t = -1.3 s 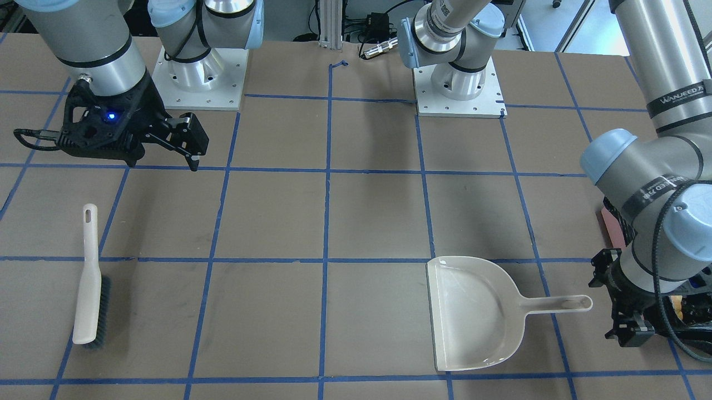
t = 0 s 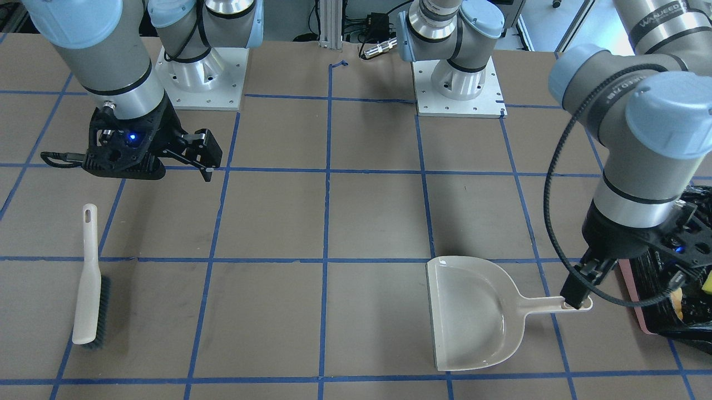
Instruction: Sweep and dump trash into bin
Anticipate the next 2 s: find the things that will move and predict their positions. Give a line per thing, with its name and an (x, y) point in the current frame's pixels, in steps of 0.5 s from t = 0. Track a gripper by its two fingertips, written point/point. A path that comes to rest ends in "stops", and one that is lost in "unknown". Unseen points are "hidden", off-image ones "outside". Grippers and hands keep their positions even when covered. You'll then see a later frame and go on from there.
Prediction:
robot's left gripper: (603, 269)/(574, 306) (563, 247)/(515, 265) (523, 218)/(470, 221) (499, 209)/(445, 205) (496, 208)/(444, 205)
robot's right gripper: (208, 177)/(153, 174) (208, 180)/(154, 177) (208, 182)/(154, 179) (202, 193)/(145, 190) (197, 185)/(139, 181)

